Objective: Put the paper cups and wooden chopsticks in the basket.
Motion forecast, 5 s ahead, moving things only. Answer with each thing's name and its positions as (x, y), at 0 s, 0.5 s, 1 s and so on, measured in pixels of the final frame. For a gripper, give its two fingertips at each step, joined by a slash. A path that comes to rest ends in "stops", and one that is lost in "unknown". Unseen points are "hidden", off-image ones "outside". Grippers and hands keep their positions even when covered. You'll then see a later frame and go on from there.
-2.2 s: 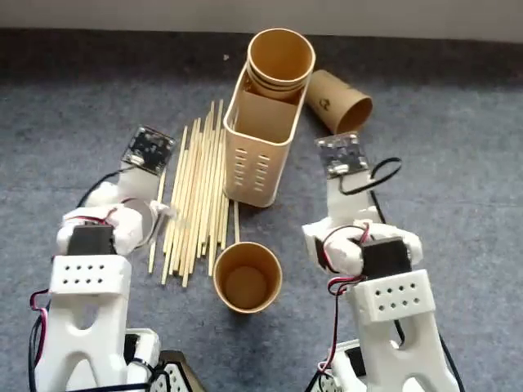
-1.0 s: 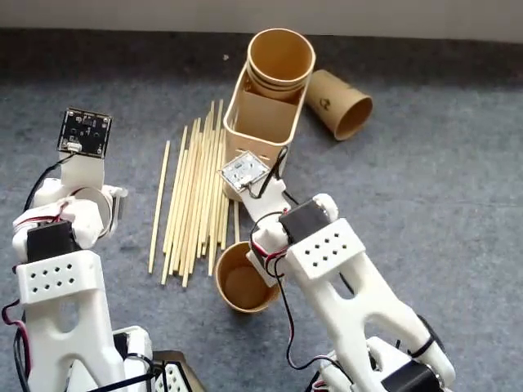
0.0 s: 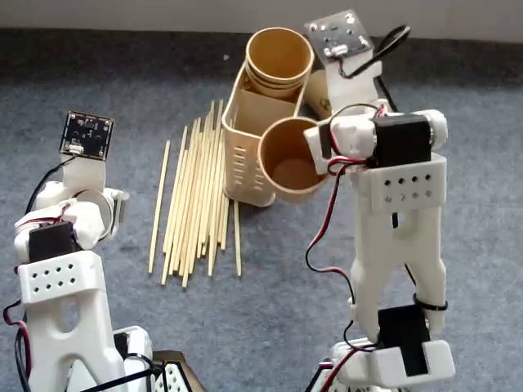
brown paper cup: (294, 160) (290, 51) (299, 36) (298, 55) (295, 66) (289, 65) (284, 64) stops
brown paper cup: (338, 104) (338, 104) (338, 104) (338, 104) (338, 104) (338, 104) (338, 104) (338, 104) (338, 103) (334, 100) (329, 98)
stack of brown paper cups: (279, 66) (281, 68) (279, 68) (288, 71) (291, 72) (287, 71) (282, 70) stops
beige plastic basket: (263, 127) (266, 129) (266, 128) (273, 129) (276, 129) (272, 129) stops
left gripper: (96, 207)/(123, 209) (99, 212)/(126, 216) (99, 212)/(126, 216) (100, 213)/(127, 218) (98, 211)/(126, 215) (93, 203)/(121, 206) (88, 195)/(116, 196) (90, 197)/(117, 198) (92, 198)/(119, 200) (94, 202)/(121, 205) (97, 208)/(124, 212)
right gripper: (320, 154)/(327, 151) (325, 51)/(333, 51) (332, 29)/(339, 30) (328, 54)/(335, 55) (340, 74)/(349, 78) (377, 86)/(389, 97) (414, 98)/(430, 115) (391, 100)/(406, 122) (362, 101)/(377, 122) (348, 100)/(361, 119) (339, 99)/(352, 116)

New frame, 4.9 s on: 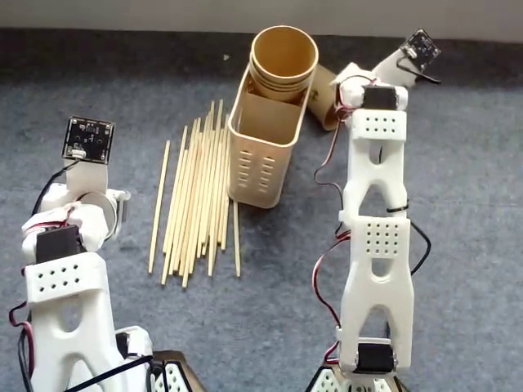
brown paper cup: (329, 97) (326, 100) (352, 128) (350, 128) (348, 128) (349, 128) (376, 138) (403, 147) (419, 169) (427, 200) (393, 147)
right gripper: (339, 97)/(353, 115) (337, 103)/(353, 120) (374, 155)/(399, 165) (378, 128)/(405, 140) (377, 113)/(404, 127) (366, 119)/(393, 131) (371, 123)/(399, 130) (375, 127)/(404, 130) (397, 144)/(424, 146) (430, 170)/(454, 172) (407, 123)/(416, 126)

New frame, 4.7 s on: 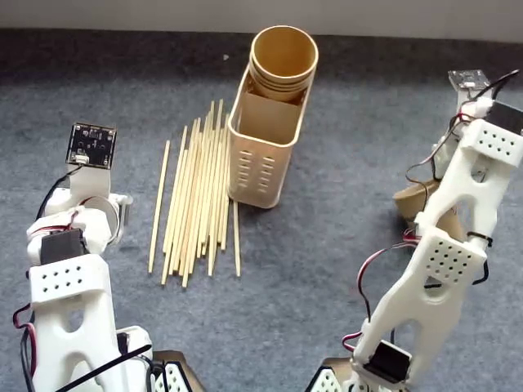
brown paper cup: (430, 214) (369, 103) (316, 36) (295, 26) (296, 34) (298, 41) (290, 50) (284, 57) stops
left gripper: (99, 212)/(126, 215) (99, 212)/(126, 215) (99, 212)/(126, 215) (99, 212)/(126, 215) (100, 212)/(127, 216) (101, 213)/(127, 217) (101, 213)/(127, 217) (101, 213)/(127, 217) (117, 73)/(156, 69) (230, 14)/(257, 18) (233, 21)/(260, 25)
right gripper: (434, 185)/(444, 187) (390, 82)/(398, 85) (342, 21)/(349, 24) (318, 16)/(325, 19) (317, 34)/(325, 38) (318, 51)/(329, 54) (313, 53)/(333, 56) (312, 52)/(344, 56) (420, 87)/(450, 99) (468, 139)/(493, 154) (464, 146)/(489, 161)

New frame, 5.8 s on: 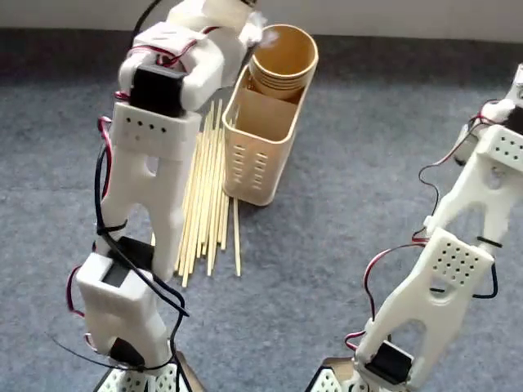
brown paper cup: (282, 65) (282, 65) (281, 65) (284, 67) (294, 71) (316, 82) (335, 91) (314, 77) (336, 90) (360, 106) (349, 101)
brown paper cup: (283, 60) (283, 60) (282, 60) (285, 62) (296, 66) (319, 78) (338, 88) (316, 73) (338, 86) (363, 103) (352, 98)
stack of brown paper cups: (280, 72) (280, 72) (280, 72) (282, 73) (291, 77) (311, 87) (330, 96) (311, 83) (331, 95) (354, 110) (344, 106)
beige plastic basket: (265, 127) (265, 127) (264, 127) (266, 128) (272, 129) (285, 134) (296, 137) (286, 130) (300, 136) (314, 147) (310, 152)
left gripper: (239, 33)/(265, 37) (179, 96)/(208, 106) (194, 105)/(229, 120) (214, 113)/(247, 130) (233, 124)/(254, 136) (255, 131)/(269, 140) (269, 134)/(279, 140) (251, 128)/(260, 133) (270, 134)/(278, 139) (292, 144)/(301, 149) (289, 145)/(298, 148)
right gripper: (459, 158)/(484, 172) (486, 158)/(511, 175) (449, 235)/(477, 247) (417, 287)/(446, 294) (408, 296)/(437, 300) (404, 299)/(433, 303) stops

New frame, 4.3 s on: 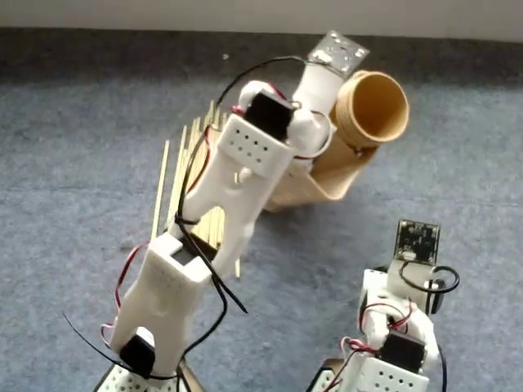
brown paper cup: (367, 111) (349, 98) (349, 105) (349, 113) (330, 122) (305, 132) (300, 138) (308, 142) (316, 146) stops
brown paper cup: (371, 109) (352, 95) (352, 102) (352, 110) (332, 118) (307, 128) (301, 134) (309, 138) (317, 142) stops
stack of brown paper cups: (360, 115) (344, 103) (344, 111) (344, 119) (326, 129) (304, 138) (299, 144) (306, 148) (313, 152) stops
beige plastic basket: (319, 149) (307, 145) (314, 162) (320, 178) (310, 187) (295, 195) (289, 198) stops
left gripper: (297, 147)/(305, 152) (285, 140)/(294, 144) (295, 152)/(305, 155) (305, 163)/(315, 166) (284, 174)/(295, 185) (254, 184)/(268, 206) (221, 182)/(238, 204) (184, 173)/(207, 188) (148, 164)/(176, 172) (172, 182)/(213, 190) (181, 192)/(230, 203)

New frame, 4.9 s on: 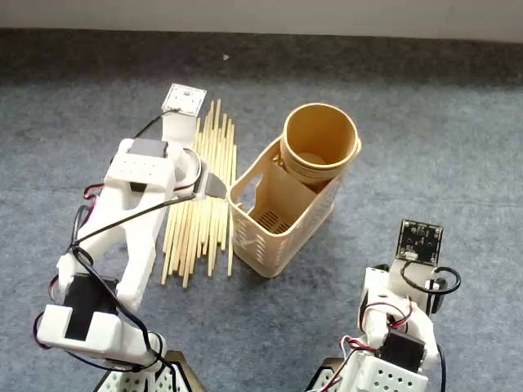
pile of wooden chopsticks: (199, 194) (200, 194) (198, 187) (196, 178) (195, 173) (195, 181) (195, 188) (195, 191) (195, 199) (196, 203) (196, 203)
small bundle of wooden chopsticks: (199, 188) (199, 188) (203, 178) (211, 137) (217, 102) (215, 92) (214, 77) (220, 61) (246, 57) (283, 66) (293, 76)
left gripper: (181, 192)/(230, 203) (181, 192)/(234, 205) (190, 185)/(208, 190) (197, 148)/(213, 153) (203, 115)/(218, 120) (205, 98)/(220, 103) (207, 76)/(220, 79) (215, 55)/(228, 58) (242, 44)/(255, 48) (280, 56)/(291, 61) (290, 65)/(301, 69)

